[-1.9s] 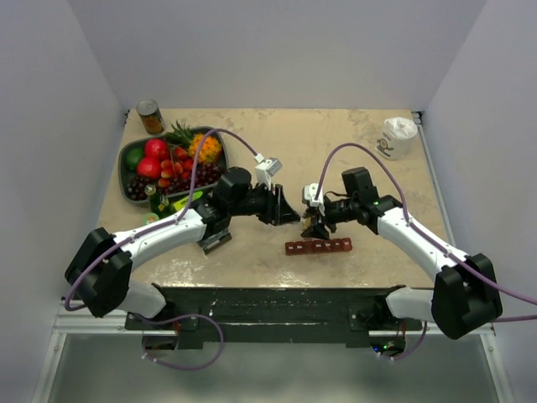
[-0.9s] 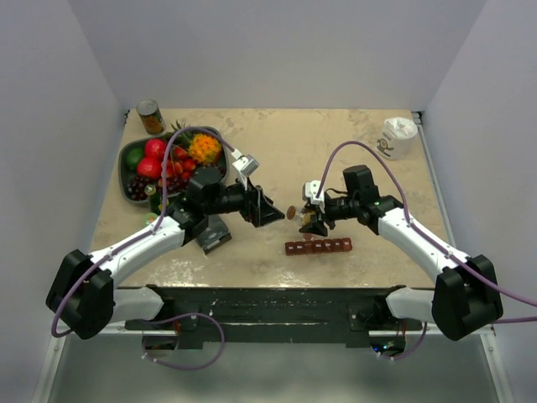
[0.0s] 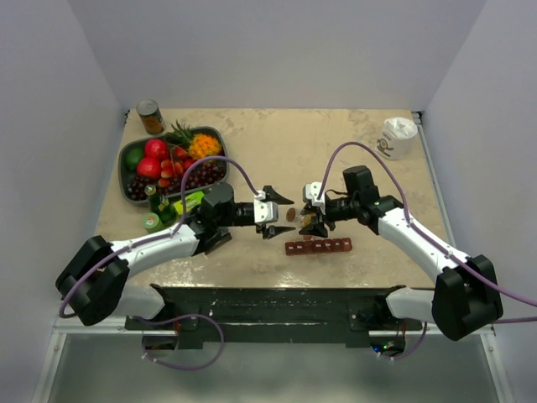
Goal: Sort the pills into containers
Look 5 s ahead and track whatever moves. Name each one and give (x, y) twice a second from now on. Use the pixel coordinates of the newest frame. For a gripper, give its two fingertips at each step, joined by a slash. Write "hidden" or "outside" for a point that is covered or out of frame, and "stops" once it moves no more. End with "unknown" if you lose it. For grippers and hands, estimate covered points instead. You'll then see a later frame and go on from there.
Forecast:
clear pill bottle: (304, 218) (305, 219) (305, 219) (305, 219) (304, 217) (311, 206) (314, 200) (338, 117) (361, 85) (389, 95) (366, 158)
small round bottle cap: (291, 214) (292, 215) (293, 214) (292, 214) (276, 205) hidden hidden (248, 220) stops
robot's left gripper: (294, 204)/(295, 227) (295, 210)/(295, 224) (295, 213)/(300, 221) (293, 217)/(299, 217) (273, 207)/(279, 207) (243, 224)/(254, 226) (237, 217)/(251, 220) (233, 205)/(254, 211) (222, 185)/(249, 191) (235, 185)/(259, 195) (243, 197)/(259, 219)
robot's right gripper: (299, 231)/(299, 214) (299, 233)/(299, 216) (302, 233)/(302, 216) (302, 233)/(302, 217) (300, 230)/(300, 213) (305, 220)/(308, 205) (307, 216)/(311, 201) (318, 143)/(327, 127) (329, 101)/(339, 87) (357, 110)/(369, 96) (325, 190)/(332, 173)

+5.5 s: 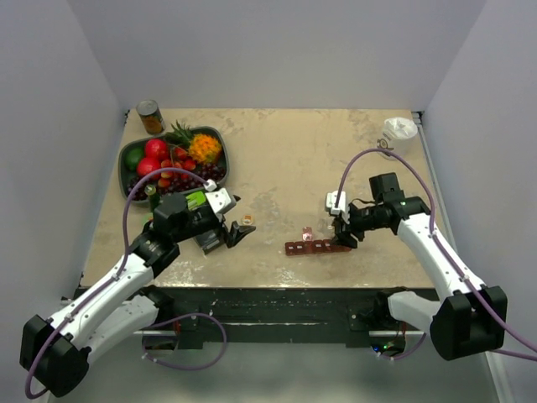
clear pill bottle: (338, 231) (331, 244) stops
robot's right gripper: (330, 242)/(331, 225) (331, 253)/(331, 237) (330, 256)/(331, 241) stops

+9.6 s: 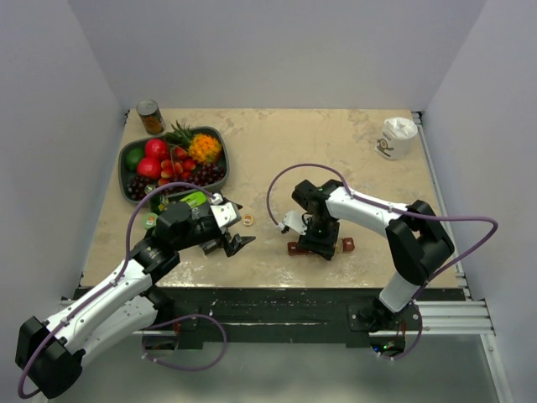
clear pill bottle: (328, 245) (328, 245) (328, 245) (327, 244) (324, 240) (315, 200) (312, 180) (316, 178) (318, 178) (318, 182) (317, 190)
small round bottle cap: (248, 220) (248, 220) (248, 220) (248, 220) (248, 220) (248, 220) (248, 220) hidden hidden hidden (276, 214)
robot's left gripper: (242, 208)/(255, 236) (243, 208)/(255, 237) (243, 208)/(255, 237) (243, 208)/(255, 237) (240, 206)/(254, 234) (238, 205)/(257, 221) (235, 209)/(255, 218) (243, 218)/(257, 225) (246, 217)/(258, 222) (253, 217)/(263, 221) (272, 206)/(281, 210)
robot's right gripper: (329, 258)/(331, 243) (329, 258)/(331, 243) (329, 257)/(331, 243) (327, 257)/(329, 242) (322, 251)/(325, 236) (309, 202)/(315, 187) (307, 189)/(314, 174) (308, 189)/(315, 174) (309, 190)/(315, 175) (309, 195)/(314, 179) (309, 202)/(313, 185)

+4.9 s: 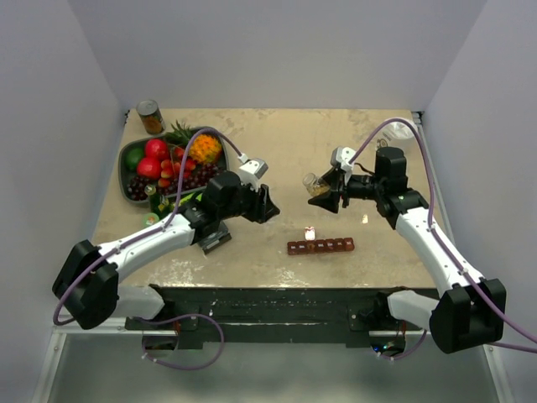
clear pill bottle: (317, 187) (318, 197) (318, 200) (317, 203) (317, 205) (319, 208) (318, 210) (316, 210) (314, 209) stops
small round bottle cap: (274, 216) (282, 210) (292, 205) (302, 200) (307, 199) (308, 202) (307, 205) (305, 204) (303, 203) stops
robot's left gripper: (269, 205)/(278, 210) (279, 204)/(287, 209) (294, 191)/(300, 196) (303, 192)/(308, 196) (306, 194)/(312, 198) (308, 195)/(314, 199) (306, 201)/(312, 210) (293, 207)/(301, 219) (278, 206)/(287, 220) (294, 184)/(307, 201) (293, 191)/(307, 206)
robot's right gripper: (309, 199)/(313, 183) (311, 210)/(314, 194) (312, 216)/(314, 200) (312, 216)/(314, 199) (311, 218)/(313, 202) (312, 218)/(314, 203) (309, 226)/(310, 212) (305, 223)/(305, 208) stops

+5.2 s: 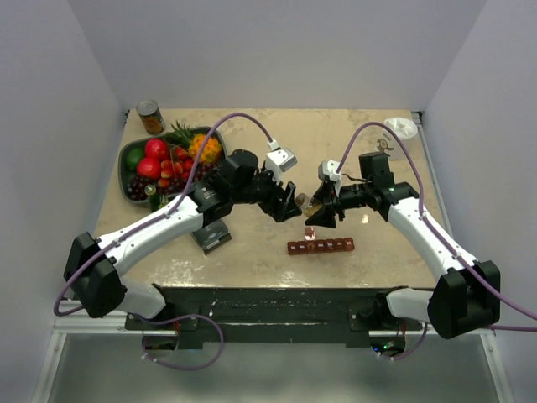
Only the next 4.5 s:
robot's left gripper: (287, 196)/(301, 211) (264, 207)/(278, 221) (295, 185)/(307, 202) (296, 188)/(308, 202) (262, 199)/(276, 209) (275, 190)/(286, 204) (297, 190)/(308, 201) (302, 198)/(307, 206) (299, 195)/(300, 208) (277, 199)/(281, 215)

